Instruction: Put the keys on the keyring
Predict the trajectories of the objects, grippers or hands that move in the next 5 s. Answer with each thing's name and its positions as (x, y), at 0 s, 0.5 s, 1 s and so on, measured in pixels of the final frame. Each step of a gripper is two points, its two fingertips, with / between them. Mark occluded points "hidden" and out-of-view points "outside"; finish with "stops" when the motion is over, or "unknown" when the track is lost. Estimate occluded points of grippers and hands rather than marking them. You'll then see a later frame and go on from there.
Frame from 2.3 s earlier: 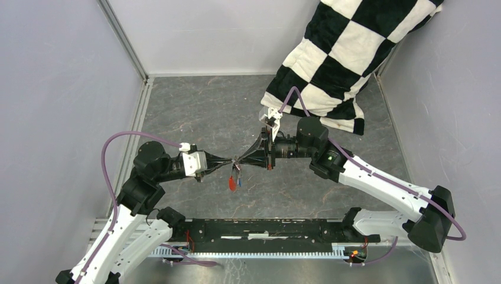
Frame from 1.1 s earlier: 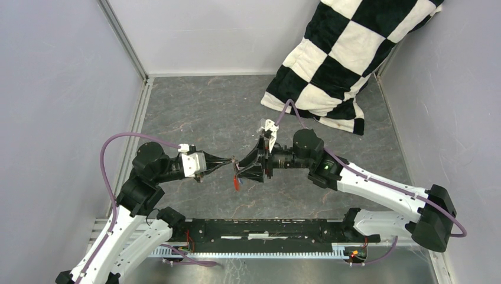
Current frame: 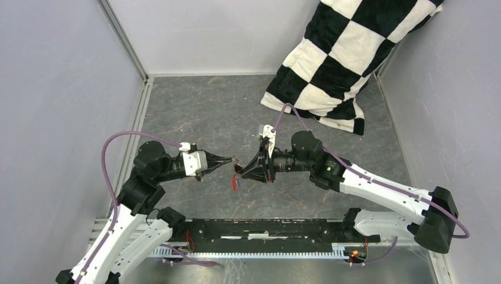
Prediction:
metal keyring: (234, 160) (234, 162) (234, 164) (234, 165) (235, 165) (237, 167) (236, 167) (236, 162) (235, 156) (235, 151) (234, 148)
key with red tag: (234, 179) (235, 181) (235, 184) (233, 184) (232, 185) (238, 187) (238, 188) (237, 182) (237, 177) (237, 172) (237, 169)
key with blue tag: (238, 179) (238, 180) (238, 182) (238, 181) (242, 180) (245, 183) (245, 187) (243, 183) (242, 179) (240, 173) (238, 167)
black-headed key: (238, 168) (238, 170) (239, 172) (238, 173) (238, 173) (239, 175) (239, 175) (238, 170) (238, 165) (237, 160) (238, 155)
robot's left gripper: (232, 159)/(232, 159) (233, 161)/(233, 161) (233, 164)/(233, 164) (233, 164)/(233, 164) (233, 163)/(233, 169) (235, 164)/(235, 169) (234, 167)/(234, 169) (234, 168)/(234, 168) (234, 162)/(234, 162) (234, 147)/(234, 147) (234, 147)/(234, 147)
robot's right gripper: (241, 175)/(242, 172) (241, 163)/(243, 146) (236, 164)/(236, 153) (235, 166)/(234, 160) (236, 166)/(236, 166) (237, 167)/(237, 167) (235, 169)/(235, 169) (235, 169)/(235, 169) (241, 160)/(244, 141) (244, 165)/(249, 147) (238, 156)/(243, 142)

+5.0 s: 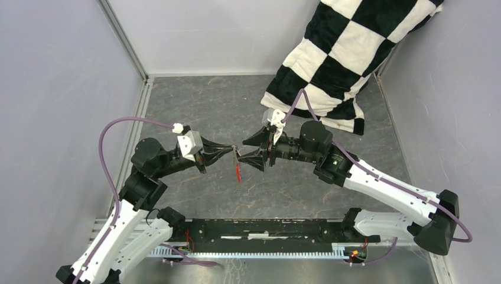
metal keyring: (234, 147) (236, 150) (236, 151) (236, 153) (237, 158) (238, 164) (237, 164) (237, 164) (236, 163) (236, 162) (241, 164)
key with red tag: (237, 169) (237, 170) (242, 171) (235, 173) (237, 178) (239, 184) (233, 183) (236, 183) (236, 186) (236, 185) (240, 182)
key with blue tag: (238, 167) (239, 168) (237, 170) (240, 172) (242, 177) (242, 180) (241, 178) (242, 179) (241, 187) (241, 185) (245, 177)
black-headed key: (238, 155) (242, 156) (244, 158) (243, 161) (241, 166) (241, 173) (240, 173) (240, 173) (239, 173) (238, 172) (243, 171)
robot's left gripper: (234, 147)/(234, 147) (234, 150)/(234, 150) (234, 150)/(234, 150) (234, 152)/(234, 152) (236, 157)/(236, 157) (237, 163)/(237, 163) (236, 164)/(236, 164) (236, 164)/(236, 164) (235, 163)/(235, 163) (235, 162)/(235, 162) (237, 160)/(237, 167)
robot's right gripper: (238, 157)/(243, 142) (240, 149)/(241, 147) (243, 151)/(243, 151) (243, 157)/(243, 157) (243, 167)/(245, 153) (240, 162)/(240, 152) (239, 165)/(238, 153) (240, 165)/(239, 152) (238, 166)/(237, 159) (237, 161)/(237, 161) (240, 162)/(240, 162)

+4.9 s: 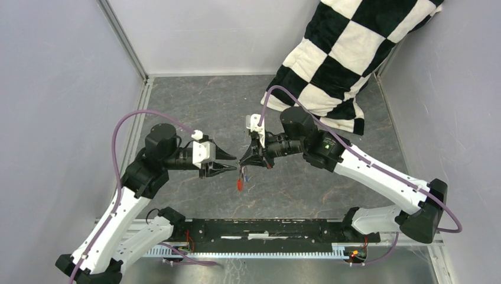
metal keyring: (241, 164) (239, 166) (236, 167) (235, 168) (236, 161) (239, 152) (237, 152) (237, 152) (239, 154) (239, 155) (239, 158)
key with red tag: (240, 181) (238, 187) (237, 184) (236, 186) (238, 179) (241, 171) (240, 172) (239, 171) (239, 173) (239, 176) (239, 179)
black-headed key: (243, 171) (242, 173) (240, 175) (238, 175) (238, 169) (240, 159) (240, 160) (240, 159) (241, 160) (242, 161) (242, 164)
robot's left gripper: (237, 160)/(237, 167) (237, 163)/(236, 167) (236, 167)/(236, 167) (235, 169)/(235, 169) (236, 164)/(236, 164) (237, 152)/(237, 152) (237, 152)/(237, 152) (237, 152)/(237, 152) (236, 152)/(236, 152) (237, 155)/(237, 155) (238, 157)/(238, 157)
robot's right gripper: (240, 162)/(240, 162) (239, 165)/(239, 165) (237, 166)/(237, 166) (234, 167)/(234, 167) (241, 162)/(243, 146) (242, 165)/(245, 148) (236, 160)/(238, 148) (239, 157)/(240, 153) (242, 158)/(243, 154) (243, 161)/(243, 156) (242, 165)/(242, 161)

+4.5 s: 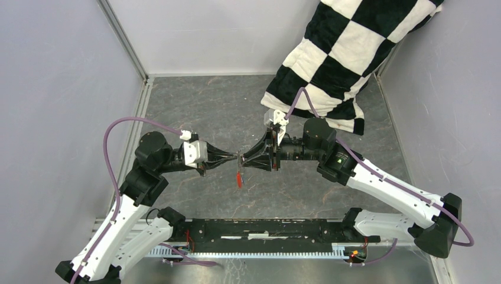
metal keyring: (239, 155) (239, 158) (240, 161) (240, 163) (239, 163) (240, 164) (241, 165) (239, 164) (239, 165) (240, 164) (240, 161)
key with red tag: (240, 176) (239, 179) (238, 182) (239, 183) (240, 183) (243, 183) (244, 186) (238, 185) (239, 184) (240, 185) (240, 181)
key with blue tag: (242, 176) (242, 178) (241, 180) (243, 181) (246, 180) (245, 181) (242, 185) (237, 189) (243, 182) stops
black-headed key: (242, 161) (242, 164) (242, 168) (242, 171) (241, 171) (244, 172) (245, 173) (242, 170) (244, 172) (244, 172) (243, 168)
robot's left gripper: (237, 155)/(237, 155) (238, 158)/(238, 158) (238, 161)/(238, 161) (239, 164)/(239, 164) (239, 163)/(239, 163) (238, 165)/(238, 165) (238, 162)/(237, 171) (238, 163)/(238, 165) stops
robot's right gripper: (243, 161)/(243, 156) (241, 165)/(241, 161) (246, 167)/(247, 149) (241, 162)/(240, 147) (239, 162)/(238, 154) (238, 160)/(238, 160) (242, 163)/(242, 163) (238, 163)/(238, 163) (239, 164)/(239, 164) (240, 165)/(240, 165) (246, 163)/(248, 146)

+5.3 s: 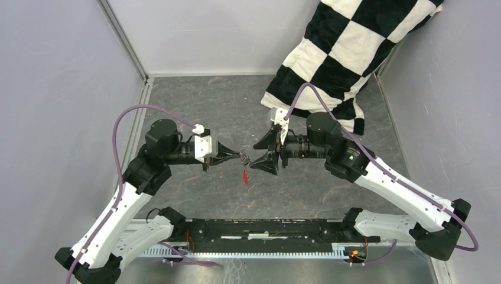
metal keyring: (242, 154) (242, 152) (241, 151) (241, 152) (241, 154) (242, 155) (243, 156) (244, 158) (244, 158) (243, 160) (243, 164)
key with red tag: (246, 174) (245, 172) (242, 172) (242, 173) (240, 174) (236, 176) (240, 179) (243, 180) (241, 180) (240, 181) (244, 184)
black-headed key: (245, 160) (244, 158) (244, 158) (243, 159) (242, 161) (241, 163) (244, 165) (246, 166) (245, 168) (244, 169) (245, 172)
robot's left gripper: (241, 155)/(241, 155) (240, 153)/(240, 153) (239, 152)/(239, 152) (239, 152)/(239, 152) (239, 154)/(239, 154) (240, 155)/(240, 155) (241, 156)/(241, 156) (242, 159)/(242, 159) (242, 159)/(242, 159) (242, 161)/(242, 161) (242, 164)/(241, 169)
robot's right gripper: (250, 164)/(254, 147) (245, 154)/(249, 141) (243, 152)/(245, 147) (245, 151)/(245, 151) (245, 155)/(245, 155) (245, 161)/(245, 159) (255, 159)/(256, 139) (251, 159)/(250, 146) (246, 163)/(244, 153) (244, 160)/(244, 160) (243, 164)/(243, 164)

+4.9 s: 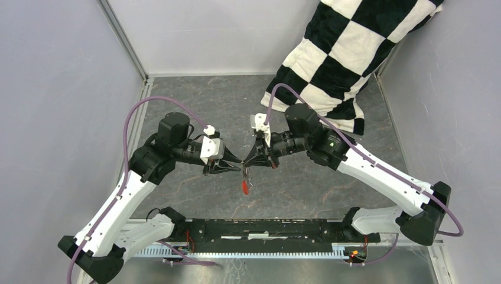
metal keyring: (243, 164) (240, 165) (242, 160) (245, 148) (244, 143) (242, 143) (241, 143) (241, 144) (241, 145) (243, 148) (245, 154)
key with red tag: (245, 184) (240, 186) (238, 180) (246, 170) (246, 167) (244, 166) (242, 165) (243, 166) (243, 167) (242, 169) (243, 176)
key with blue tag: (250, 181) (243, 180) (241, 180) (250, 169) (247, 164) (246, 163) (246, 163) (245, 164) (244, 164) (245, 167) (247, 173)
black-headed key: (246, 173) (243, 172) (243, 168) (248, 156) (246, 151) (244, 152) (242, 152) (242, 153) (243, 154) (245, 157) (246, 164)
robot's left gripper: (242, 163)/(241, 169) (239, 166)/(239, 166) (240, 161)/(240, 161) (244, 146)/(244, 146) (241, 143)/(241, 143) (239, 142)/(239, 142) (239, 142)/(239, 142) (239, 143)/(239, 143) (239, 144)/(239, 144) (241, 150)/(241, 150) (242, 156)/(242, 156)
robot's right gripper: (244, 164)/(244, 164) (240, 165)/(240, 165) (240, 168)/(241, 160) (255, 154)/(259, 140) (246, 148)/(250, 134) (243, 145)/(246, 137) (243, 142)/(243, 141) (244, 147)/(244, 147) (244, 152)/(244, 151) (253, 147)/(255, 139) (248, 156)/(248, 146)

